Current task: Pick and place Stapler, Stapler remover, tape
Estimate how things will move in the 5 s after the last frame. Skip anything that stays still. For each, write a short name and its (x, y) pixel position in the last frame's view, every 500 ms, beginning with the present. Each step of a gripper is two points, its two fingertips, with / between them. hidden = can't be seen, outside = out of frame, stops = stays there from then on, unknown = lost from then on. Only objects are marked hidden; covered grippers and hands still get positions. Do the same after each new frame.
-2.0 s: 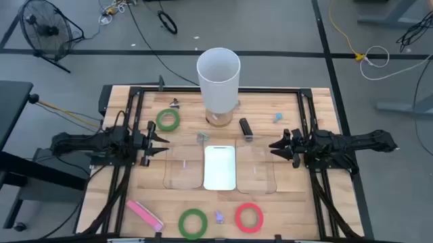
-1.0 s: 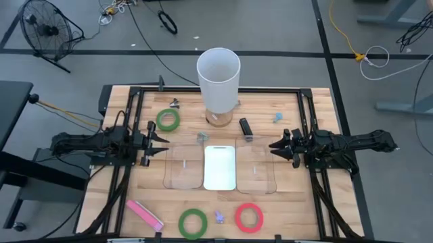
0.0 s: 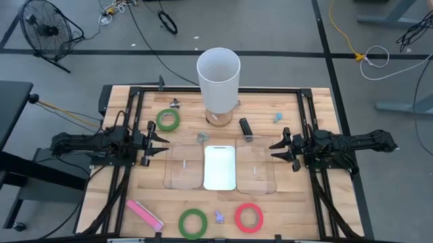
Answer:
robot's left gripper: (170, 143)/(169, 149) (170, 142)/(169, 149) (169, 141)/(168, 148) (170, 139)/(169, 145) (169, 134)/(169, 141) stops
robot's right gripper: (271, 154)/(269, 148) (273, 144)/(272, 137) (276, 141)/(275, 134) (281, 125)/(281, 119) (297, 102)/(303, 100) (284, 109)/(290, 106) (277, 115)/(287, 110) (275, 118)/(285, 112) (273, 118)/(282, 114) (275, 117)/(279, 115) (274, 115)/(278, 112)

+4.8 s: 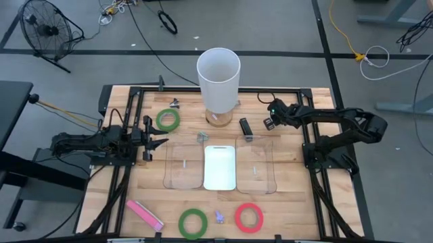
light blue staple remover: hidden hidden (243, 137) (229, 153) (219, 165) (217, 166) (216, 163) stops
robot's right gripper: (275, 117)/(278, 115) (273, 105)/(277, 103) (253, 122)/(255, 119) (227, 162)/(227, 157) (219, 165)/(220, 160) (218, 162)/(220, 151) (231, 129)/(237, 122) (242, 118)/(250, 111) (243, 120)/(251, 113) (243, 124)/(251, 117) (243, 129)/(251, 123)

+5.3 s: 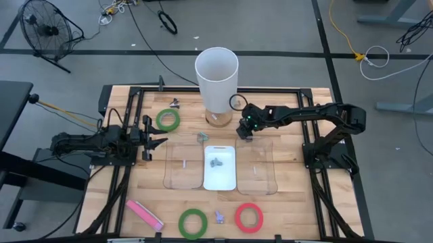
black stapler: (246, 130) (246, 130) (246, 130) (246, 129) (245, 128) (243, 126) (241, 123) (234, 129) (225, 140) stops
robot's left gripper: (168, 132)/(168, 139) (168, 132)/(168, 139) (168, 132)/(168, 139) (168, 132)/(168, 139) (168, 132)/(168, 139) (168, 132)/(168, 139) (166, 131)/(166, 137) (171, 136)/(170, 142) (203, 137)/(202, 145) (223, 141)/(221, 152) (224, 134)/(223, 147)
robot's right gripper: (240, 130)/(249, 124) (243, 127)/(252, 122) (241, 129)/(250, 124) (242, 129)/(247, 127) (245, 127)/(247, 125) (250, 120)/(253, 118) (249, 120)/(251, 117) (237, 132)/(238, 128) (230, 144)/(229, 139) stops

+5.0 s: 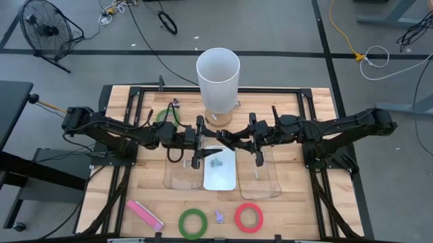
black stapler: (225, 140) (227, 149) (226, 143) (222, 144) (220, 144) (213, 144) (196, 146) (185, 150) (187, 151) (188, 152) (185, 156)
robot's left gripper: (224, 134)/(223, 147) (224, 131)/(224, 144) (224, 137)/(222, 150) (224, 139)/(223, 147) (224, 139)/(223, 148) (213, 138)/(213, 146) (190, 143)/(192, 150) (182, 147)/(185, 153) (183, 150)/(186, 154) (184, 150)/(187, 154) (183, 146)/(188, 155)

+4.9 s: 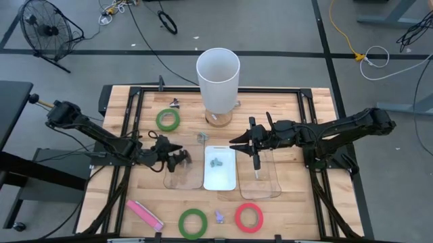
robot's left gripper: (183, 147)/(188, 156) (184, 139)/(188, 147) (184, 143)/(187, 150) (168, 144)/(170, 151) (152, 120)/(156, 126) (150, 114)/(155, 117) (157, 113)/(162, 116) stops

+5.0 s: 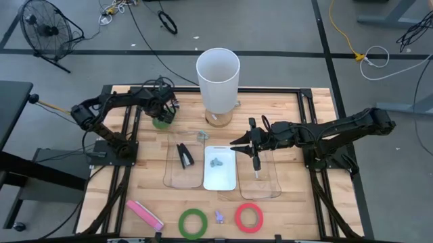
green tape roll: (162, 119) (166, 122) (166, 121) (166, 121) (166, 121) (166, 121) (165, 116) (168, 108) (175, 113) (183, 118) (192, 123)
robot's left gripper: (156, 115)/(161, 117) (159, 115)/(164, 117) (159, 113)/(164, 115) (157, 112)/(164, 116) (156, 115)/(162, 118) (159, 117)/(161, 118) (156, 110)/(159, 112) (157, 99)/(160, 101) (172, 98)/(175, 102) (184, 109)/(187, 113) (185, 114)/(189, 117)
robot's right gripper: (230, 148)/(230, 144) (230, 148)/(230, 144) (231, 149)/(230, 144) (231, 149)/(230, 144) (231, 149)/(231, 145) (231, 149)/(231, 145) (231, 147)/(231, 143) (230, 143)/(231, 139) (228, 134)/(229, 130) (216, 134)/(218, 126) (212, 136)/(215, 125)

